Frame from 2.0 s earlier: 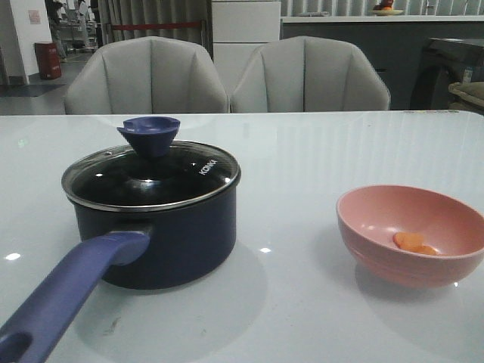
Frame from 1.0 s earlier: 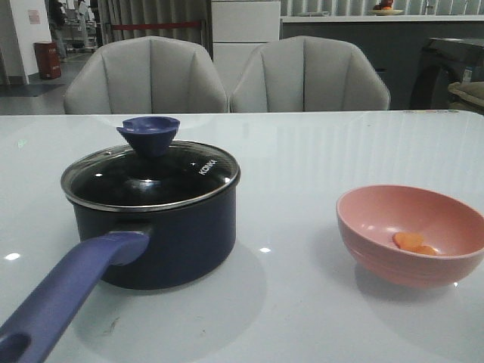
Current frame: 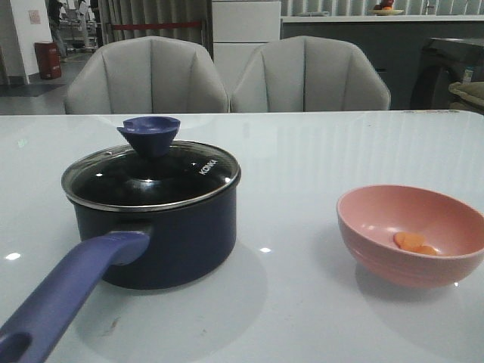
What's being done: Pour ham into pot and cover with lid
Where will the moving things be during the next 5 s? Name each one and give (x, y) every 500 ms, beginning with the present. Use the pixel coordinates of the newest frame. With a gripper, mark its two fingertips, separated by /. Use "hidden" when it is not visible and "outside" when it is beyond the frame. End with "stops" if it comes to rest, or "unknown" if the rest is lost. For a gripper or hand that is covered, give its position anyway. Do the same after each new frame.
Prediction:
glass lid with blue knob: (150, 171) (150, 171) (150, 171) (150, 171) (150, 171) (150, 171) (150, 171) (150, 171) (150, 171) (151, 166) (151, 145)
left gripper: outside outside outside (0, 40)/(34, 40) (102, 94)/(193, 99) (105, 121)/(195, 118) (107, 154)/(193, 152) (108, 154)/(190, 153) (121, 150)/(188, 148) (122, 145)/(188, 144) (123, 125)/(188, 125)

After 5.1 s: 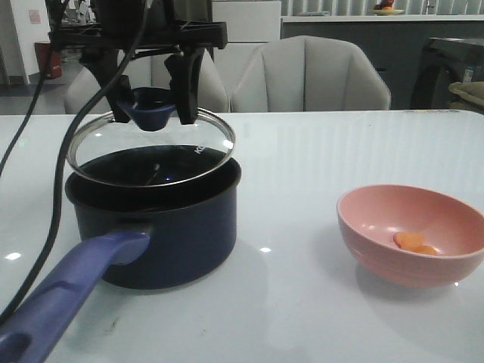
glass lid with blue knob: (151, 141) (66, 88) (3, 159) (4, 200) (6, 241) (5, 229) (3, 218) (3, 250) stops
left gripper: (123, 121)/(188, 122) (35, 62)/(102, 63) outside outside outside outside outside outside outside outside outside

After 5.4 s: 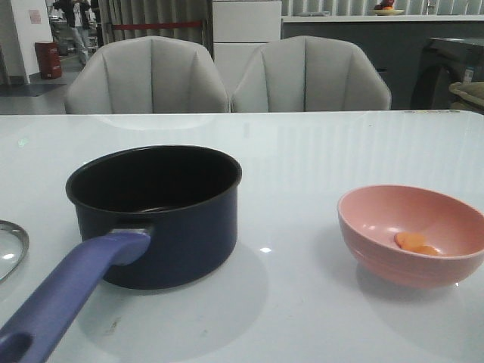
pink bowl: (412, 234) (412, 234) (412, 234) (412, 234) (412, 234) (404, 230) (310, 92) (185, 43) (143, 45) (136, 32) (138, 13)
orange ham slices: (414, 247) (414, 247) (414, 247) (414, 247) (414, 247) (409, 242) (306, 121) (187, 83) (152, 94) (154, 128) (162, 194)
right gripper: outside outside outside (455, 206)/(482, 209) (441, 239)/(482, 240) (447, 238)/(467, 241) (343, 93)/(367, 102) (219, 42)/(239, 49) (165, 64)/(185, 70) (161, 62)/(181, 68) (164, 45)/(185, 51)

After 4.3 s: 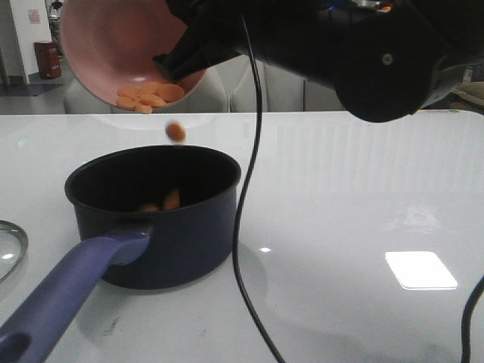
pink bowl: (135, 40) (137, 21) (149, 25) (177, 65) (297, 62) (359, 153) (409, 226) stops
orange ham slices: (150, 101) (159, 167) (163, 207) hidden (160, 211) stops
right gripper: (160, 68)/(180, 74) (163, 52)/(183, 58) (170, 44)/(193, 51) (183, 48)/(214, 59) (322, 56)/(344, 62) (386, 145)/(407, 150) (433, 204)/(461, 205) outside outside outside outside

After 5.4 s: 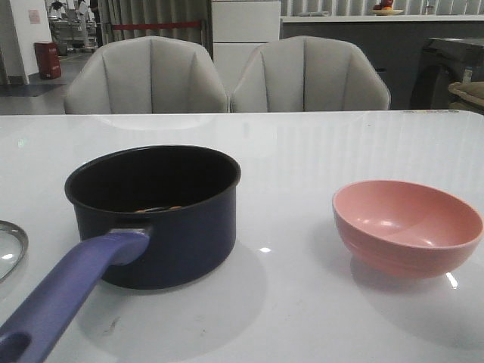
glass lid with blue knob: (3, 250) (3, 250) (3, 250) (3, 250) (4, 250) (6, 250) (4, 240) (10, 205) (38, 138) (144, 153) (145, 161)
left gripper: outside outside outside outside outside outside outside outside (4, 111)/(65, 117) (113, 128)/(171, 134) (118, 132)/(177, 138)

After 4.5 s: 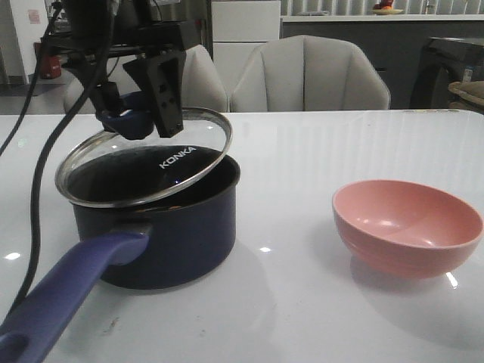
glass lid with blue knob: (144, 153) (145, 161) (146, 170) stops
left gripper: (113, 128)/(171, 134) (118, 132)/(177, 138) (124, 136)/(184, 141) (85, 90)/(147, 97) (45, 44)/(108, 52) outside outside outside outside outside outside

